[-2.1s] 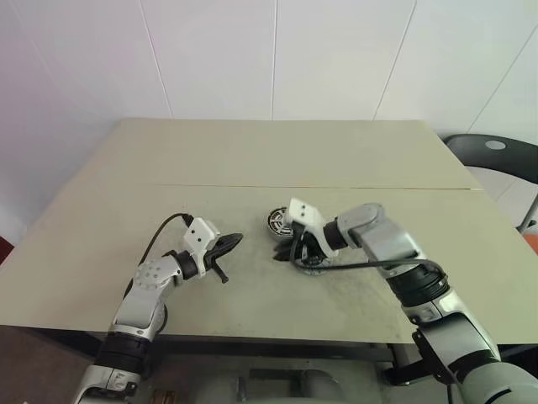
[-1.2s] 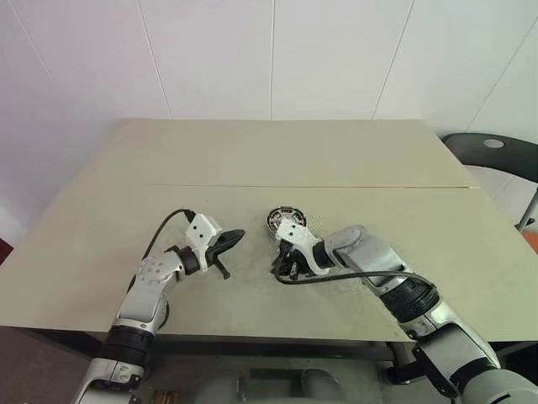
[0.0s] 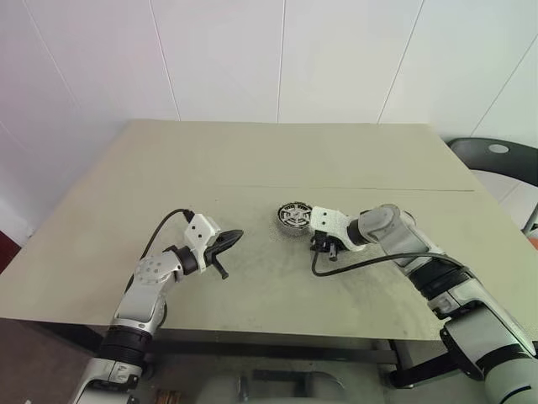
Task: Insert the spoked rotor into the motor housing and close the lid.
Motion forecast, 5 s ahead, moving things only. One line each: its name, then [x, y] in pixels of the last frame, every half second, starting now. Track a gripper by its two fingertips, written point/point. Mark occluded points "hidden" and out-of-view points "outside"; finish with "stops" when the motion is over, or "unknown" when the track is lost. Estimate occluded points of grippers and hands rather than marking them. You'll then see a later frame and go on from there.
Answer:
round grey lid: [332, 234] [333, 224] [332, 223] [333, 223] [333, 221] [333, 214] [328, 205] [323, 192] [316, 188] [303, 194] [299, 211]
right gripper: [311, 248]/[313, 240] [312, 239]/[315, 233] [300, 236]/[306, 237] [304, 236]/[317, 246] [316, 217]/[327, 237] [333, 202]/[339, 220] [321, 205]/[324, 212] [318, 203]/[321, 208] [314, 199]/[316, 204] [300, 193]/[305, 195] [296, 216]/[308, 197]

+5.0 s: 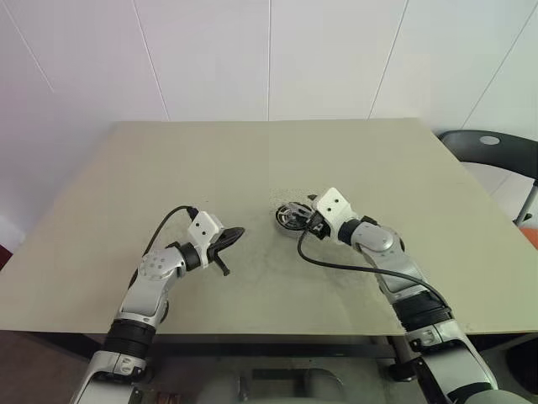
motor housing with spoked rotor: [294, 219] [293, 221] [292, 221] [294, 221] [295, 220] [296, 220] [296, 220] [297, 222] [297, 229] [297, 235] [297, 240]
round grey lid: [299, 211] [294, 217] [293, 218] [294, 217] [295, 216] [297, 216] [297, 216] [297, 218] [297, 224] [297, 230] [297, 235]
left gripper: [245, 229]/[241, 231] [245, 230]/[242, 232] [246, 230]/[243, 232] [246, 230]/[243, 232] [246, 230]/[243, 232] [246, 230]/[243, 232] [246, 230]/[243, 232] [247, 229]/[244, 232] [251, 225]/[248, 228] [255, 222]/[251, 224] [257, 221]/[254, 223]
right gripper: [296, 216]/[308, 197] [282, 219]/[298, 203] [275, 219]/[296, 203] [272, 215]/[294, 199] [275, 214]/[296, 198] [278, 212]/[297, 197] [278, 211]/[297, 197] [279, 214]/[297, 199] [280, 221]/[297, 206] [281, 229]/[297, 213] [281, 236]/[296, 218]

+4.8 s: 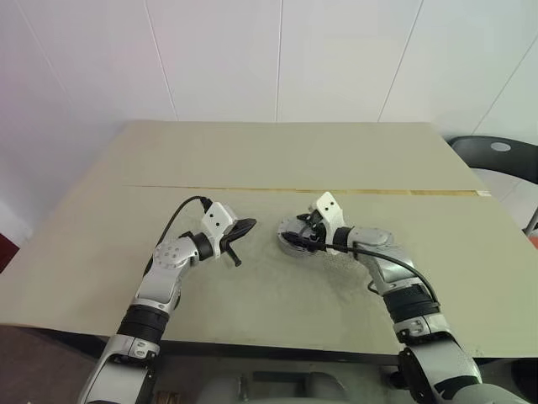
motor housing with spoked rotor: [298, 239] [297, 242] [296, 245] [294, 250] [294, 251] [293, 251] [293, 259] [295, 259] [295, 259] [287, 256] [276, 254]
round grey lid: [298, 234] [297, 237] [296, 241] [294, 246] [294, 246] [293, 246] [293, 253] [295, 253] [295, 253] [287, 251] [276, 249]
left gripper: [256, 221]/[253, 223] [258, 221]/[255, 223] [260, 221]/[256, 224] [268, 228]/[265, 231] [288, 229]/[284, 232] [292, 233]/[288, 236] [293, 241]/[288, 244] [292, 243]/[287, 246] [292, 243]/[287, 246] [288, 241]/[284, 244] [281, 235]/[277, 239]
right gripper: [282, 234]/[297, 216] [280, 239]/[295, 220] [279, 243]/[293, 223] [278, 248]/[291, 228] [277, 248]/[291, 227] [275, 246]/[292, 226] [278, 245]/[293, 226] [291, 216]/[306, 207] [302, 230]/[308, 230] [291, 238]/[298, 241] [279, 238]/[287, 243]

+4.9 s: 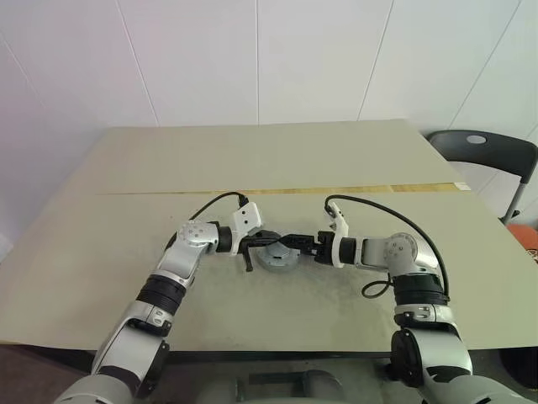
motor housing with spoked rotor: [277, 254] [273, 252] [271, 252] [272, 255] [274, 257] [267, 258] [268, 252] [276, 238] [280, 215] [272, 200] [267, 198]
round grey lid: [277, 249] [273, 249] [271, 249] [272, 255] [274, 257] [267, 258] [268, 249] [275, 233] [280, 209] [272, 194] [267, 193]
left gripper: [282, 237]/[277, 240] [278, 231]/[274, 234] [276, 229]/[273, 233] [277, 229]/[273, 233] [279, 228]/[275, 232] [274, 227]/[270, 230] [257, 207]/[254, 210] [243, 195]/[242, 198] [234, 197]/[245, 200] [237, 197]/[252, 199] [256, 198]/[256, 202]
right gripper: [278, 240]/[287, 244] [282, 233]/[289, 240] [282, 231]/[289, 239] [287, 242]/[294, 246] [291, 253]/[297, 255] [284, 258]/[291, 261] [285, 246]/[292, 252] [292, 228]/[297, 237] [295, 207]/[299, 218] [287, 195]/[291, 207] [284, 193]/[286, 205]

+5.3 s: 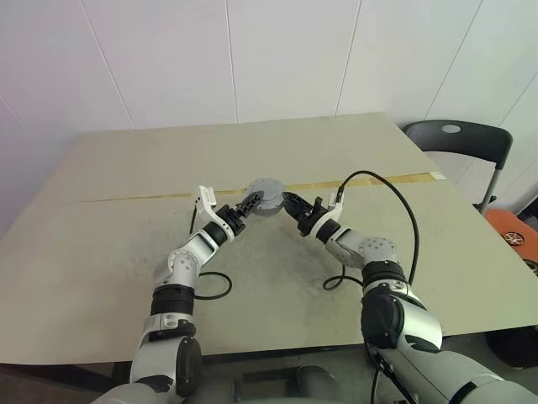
motor housing with spoked rotor: [266, 199] [258, 199] [254, 195] [239, 195] [185, 196] [153, 209] [136, 221] [129, 226] [136, 224] stops
round grey lid: [266, 194] [258, 194] [254, 191] [239, 192] [185, 191] [152, 206] [136, 218] [129, 222] [136, 221] stops
left gripper: [263, 193]/[260, 201] [275, 191]/[268, 202] [261, 179]/[258, 193] [243, 179]/[241, 193] [185, 178]/[186, 191] [156, 187]/[155, 203] [143, 194]/[139, 215] [134, 203]/[127, 224] [133, 206]/[115, 221] [169, 164]/[138, 175] [220, 197]/[190, 181]
right gripper: [282, 194]/[285, 205] [277, 193]/[279, 205] [271, 194]/[274, 207] [270, 191]/[273, 204] [279, 181]/[280, 197] [277, 179]/[278, 195] [276, 178]/[277, 194] [276, 178]/[277, 194] [275, 179]/[276, 193] [277, 182]/[279, 185] [288, 199]/[310, 188]

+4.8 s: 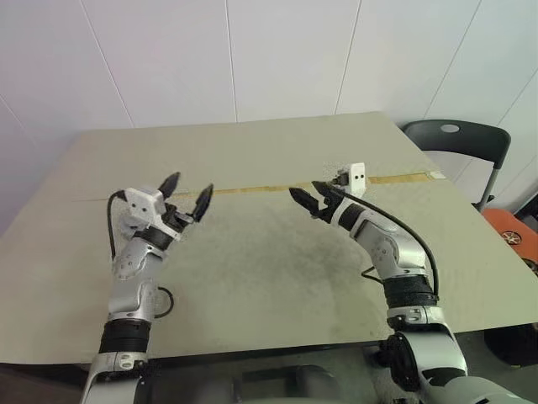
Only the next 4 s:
left gripper: [212, 184]/[179, 173] [232, 215]/[206, 194] [233, 227]/[208, 205] [235, 228]/[210, 205] [237, 228]/[212, 204] [238, 230]/[215, 205] stops
right gripper: [289, 189]/[312, 181] [286, 215]/[306, 199] [288, 221]/[307, 201] [287, 222]/[306, 200] stops

